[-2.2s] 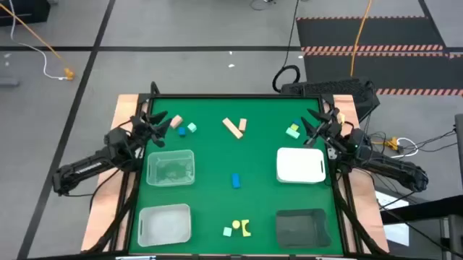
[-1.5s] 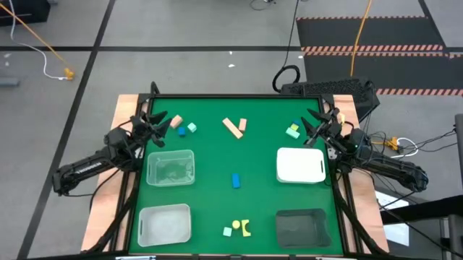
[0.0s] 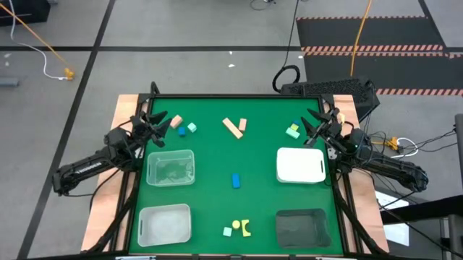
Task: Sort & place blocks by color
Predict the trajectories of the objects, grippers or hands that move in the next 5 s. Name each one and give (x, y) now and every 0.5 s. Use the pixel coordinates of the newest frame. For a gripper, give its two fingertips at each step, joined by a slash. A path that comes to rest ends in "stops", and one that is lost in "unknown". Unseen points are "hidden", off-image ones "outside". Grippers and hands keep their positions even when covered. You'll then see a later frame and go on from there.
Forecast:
robot's right gripper: (300, 118)/(306, 111) (300, 118)/(306, 111) (301, 118)/(305, 111) (303, 116)/(304, 112) (319, 103)/(317, 103) (319, 102)/(317, 102) (324, 99)/(323, 98) (306, 93)/(308, 92) (295, 87)/(301, 86) (298, 103)/(305, 103) (296, 116)/(304, 116)

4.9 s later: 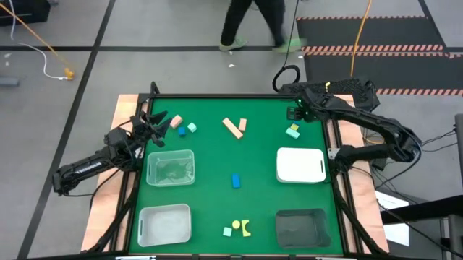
blue triangular block: (297, 123) hidden hidden hidden hidden hidden hidden (278, 115) (272, 116) (266, 117) (259, 118)
robot's left gripper: (168, 112)/(172, 119) (168, 112)/(172, 119) (168, 112)/(172, 119) (168, 112)/(172, 119) (168, 112)/(172, 119) (168, 112)/(172, 119) (168, 112)/(172, 119) (168, 112)/(172, 119) (168, 112)/(172, 119) (168, 112)/(172, 119) (151, 103)/(151, 110)
robot's right gripper: (296, 115)/(304, 115) (291, 120)/(299, 119) (290, 122)/(296, 120) (291, 121)/(298, 119) (293, 127)/(300, 127) (295, 127)/(298, 127) (292, 122)/(295, 122) (279, 113)/(281, 113) (266, 106)/(267, 106) (260, 114)/(260, 113) (257, 120)/(257, 119)

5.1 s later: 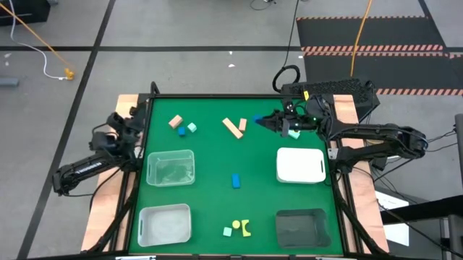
blue triangular block: (258, 118) (264, 143) (270, 168) (279, 166) hidden (289, 166) stops
robot's left gripper: (146, 102)/(144, 109) (148, 104)/(140, 107) (162, 116)/(153, 116) (165, 116)/(157, 115) (166, 118)/(159, 118) (167, 119)/(160, 118) (165, 113)/(159, 113) (180, 109)/(182, 111) (179, 121)/(187, 123) (183, 125)/(191, 128) (187, 123)/(195, 127)
robot's right gripper: (257, 120)/(256, 119) (257, 142)/(256, 142) (272, 178)/(272, 178) (286, 168)/(287, 167) (296, 162)/(298, 158) (294, 164)/(299, 156) (290, 163)/(295, 155) (268, 137)/(274, 130) (263, 123)/(269, 118) (261, 119)/(267, 113) (261, 118)/(267, 113)

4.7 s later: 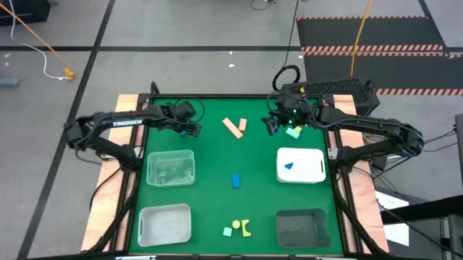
mint green cube: hidden hidden hidden (212, 120) (217, 120) (223, 120) (229, 123) (230, 123) (238, 133) (264, 166) (287, 199)
robot's left gripper: (184, 125)/(193, 128) (187, 124)/(194, 129) (189, 128)/(193, 131) (205, 124)/(208, 125) (222, 120)/(223, 121) (224, 124)/(225, 124) (232, 128)/(232, 127) (232, 128)/(233, 127) (232, 127)/(233, 127) (230, 117)/(231, 117) (227, 118)/(229, 119)
robot's right gripper: (261, 118)/(268, 113) (261, 118)/(268, 113) (261, 118)/(268, 113) (252, 112)/(258, 104) (233, 118)/(238, 106) (229, 128)/(233, 114) (229, 129)/(232, 116) (230, 126)/(231, 120) (234, 133)/(235, 126) (264, 154)/(265, 150) (291, 206)/(291, 203)

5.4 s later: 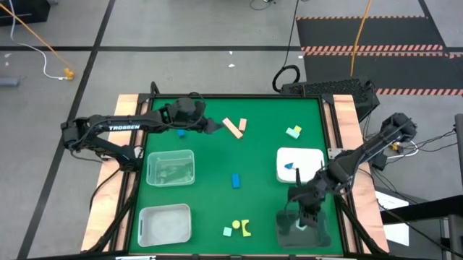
mint green cube: (301, 225) (296, 228) (292, 232) (288, 235) stops
plain wooden block: hidden hidden hidden (176, 121) (176, 121) (176, 121) (176, 121) (176, 121) (175, 121) hidden (195, 105)
robot's left gripper: (218, 125)/(222, 126) (214, 122)/(218, 124) (211, 121)/(215, 123) (200, 111)/(205, 115) (176, 99)/(184, 103) (168, 113)/(176, 116) (166, 116)/(176, 122) (169, 120)/(179, 124) (171, 121)/(176, 123) (173, 110)/(178, 112) (191, 100)/(195, 102)
robot's right gripper: (302, 228)/(302, 223) (300, 235)/(301, 228) (304, 239)/(305, 230) (296, 229)/(295, 220) (282, 194)/(282, 186) (268, 159)/(271, 153) (260, 144)/(262, 138) (258, 139)/(261, 133) (258, 134)/(261, 127) (256, 129)/(259, 123) (257, 120)/(262, 113)

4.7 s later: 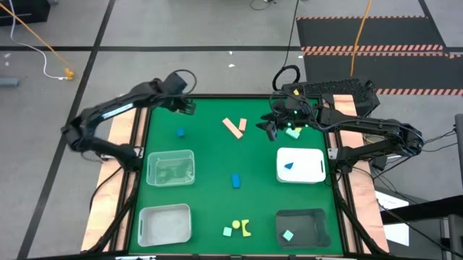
plain wooden block: hidden (195, 105) hidden hidden hidden (166, 168) stops
robot's left gripper: (182, 105)/(187, 106) (197, 104)/(200, 107) (197, 137)/(200, 140) (167, 158)/(172, 160) (164, 166)/(171, 168) (172, 160)/(182, 162) (175, 127)/(185, 128) (175, 128)/(184, 126) (175, 131)/(184, 129) (178, 133)/(184, 132) (188, 127)/(193, 127)
robot's right gripper: (256, 124)/(260, 117) (257, 117)/(262, 111) (256, 116)/(261, 110) (256, 116)/(261, 110) (255, 115)/(261, 108) (257, 117)/(262, 111) (257, 117)/(262, 111) (257, 117)/(262, 111) (257, 117)/(262, 111) (257, 117)/(262, 111) (259, 124)/(264, 118)

